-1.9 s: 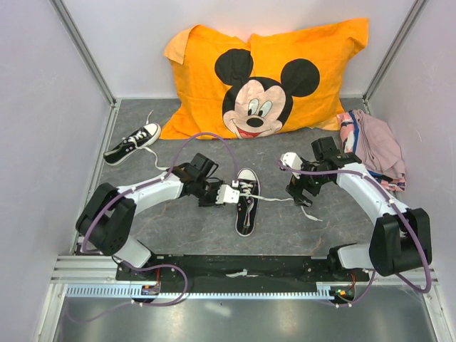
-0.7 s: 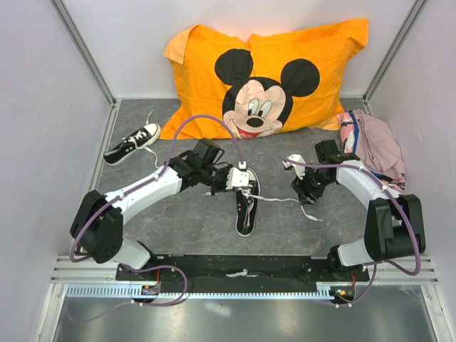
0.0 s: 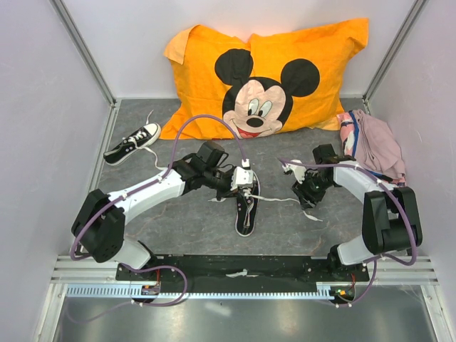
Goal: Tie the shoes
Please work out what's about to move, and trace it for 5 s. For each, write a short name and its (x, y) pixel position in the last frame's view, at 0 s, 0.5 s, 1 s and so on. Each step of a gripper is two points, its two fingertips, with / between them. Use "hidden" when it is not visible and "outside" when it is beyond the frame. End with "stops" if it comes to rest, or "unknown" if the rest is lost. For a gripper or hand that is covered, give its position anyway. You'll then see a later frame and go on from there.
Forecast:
robot's left gripper: (244, 197)/(244, 197) (243, 200)/(243, 200) (243, 201)/(243, 201) (242, 200)/(242, 200) (244, 195)/(244, 195) (245, 194)/(245, 194) (245, 195)/(245, 195) (244, 190)/(243, 198) (222, 169)/(222, 180) (225, 172)/(224, 182) (224, 182)/(223, 183)
robot's right gripper: (302, 208)/(307, 200) (298, 201)/(298, 201) (254, 151)/(254, 151) (233, 172)/(240, 165) (252, 186)/(256, 181) (246, 192)/(249, 189) (245, 192)/(247, 190) (247, 193)/(247, 193) stops

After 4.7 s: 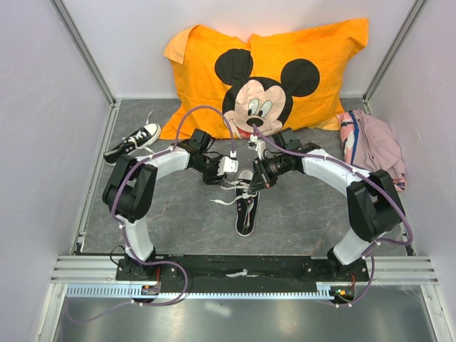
robot's left gripper: (226, 175)/(224, 184) (220, 183)/(220, 183) (214, 188)/(214, 188) (241, 216)/(241, 216) (265, 217)/(265, 217) (246, 183)/(245, 190) (242, 181)/(243, 186) (245, 186)/(247, 192) (246, 188)/(247, 192) (247, 191)/(247, 191) (245, 188)/(245, 188)
robot's right gripper: (248, 192)/(248, 192) (249, 192)/(249, 192) (250, 189)/(250, 189) (248, 184)/(248, 184) (248, 184)/(248, 184) (247, 185)/(247, 185) (247, 184)/(247, 184) (247, 184)/(247, 184) (247, 184)/(247, 184) (247, 184)/(247, 184) (252, 183)/(257, 179)

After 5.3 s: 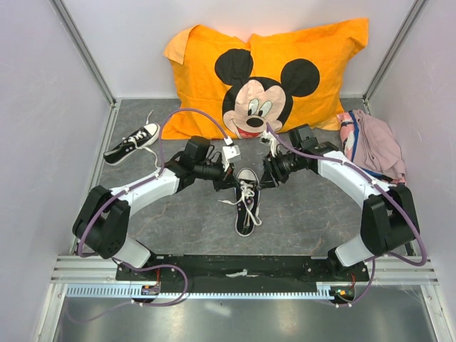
robot's left gripper: (241, 185)/(241, 185) (238, 187)/(238, 187) (235, 187)/(235, 187) (234, 188)/(234, 188) (232, 193)/(232, 193) (232, 194)/(232, 194) (232, 194)/(232, 194) (220, 186)/(226, 194) (225, 183)/(230, 198) (236, 187)/(241, 202) (239, 186)/(244, 202)
robot's right gripper: (258, 188)/(261, 183) (252, 205)/(255, 200) (249, 214)/(253, 208) (250, 213)/(252, 209) (250, 213)/(253, 209) (248, 216)/(251, 211) (250, 211)/(250, 211) (250, 204)/(250, 204) (247, 197)/(247, 197) (244, 193)/(244, 193) (245, 194)/(245, 194)

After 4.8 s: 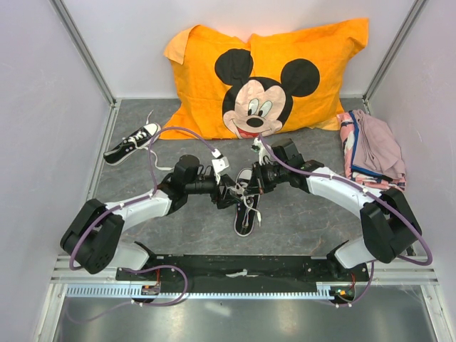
robot's left gripper: (237, 184)/(242, 200) (241, 189)/(245, 203) (242, 195)/(243, 197) stops
robot's right gripper: (245, 193)/(245, 193) (244, 192)/(244, 192) (242, 191)/(242, 191) (246, 189)/(251, 188) (249, 188)/(251, 179) (246, 193)/(247, 184) (244, 192)/(244, 190) (243, 190)/(243, 190) (244, 188)/(244, 188) (247, 193)/(248, 182) (245, 197)/(244, 189)

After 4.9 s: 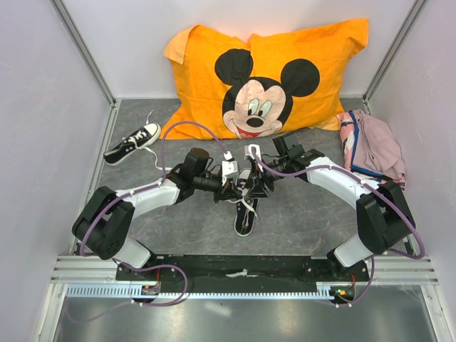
robot's right gripper: (245, 197)/(245, 188) (244, 191)/(244, 191) (245, 191)/(245, 191) (244, 190)/(244, 190) (251, 185)/(252, 179) (253, 188)/(256, 185) (252, 192)/(254, 188) stops

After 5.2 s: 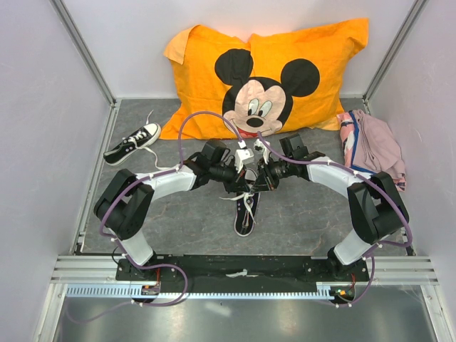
robot's left gripper: (250, 190)/(250, 190) (250, 190)/(250, 190) (250, 190)/(250, 190) (251, 190)/(251, 190) (244, 189)/(246, 194) (236, 178)/(235, 194) (245, 177)/(241, 192) (243, 188)/(242, 191) (237, 194)/(237, 194) (233, 193)/(233, 193) (232, 192)/(232, 192)
robot's right gripper: (251, 191)/(252, 190) (258, 182)/(259, 180) (255, 184)/(257, 183) (251, 184)/(252, 183) (252, 185)/(252, 185) (253, 184)/(253, 184) (253, 183)/(253, 183) (254, 184)/(254, 184) (261, 186)/(261, 186) (270, 187)/(270, 187) (275, 189)/(275, 189)

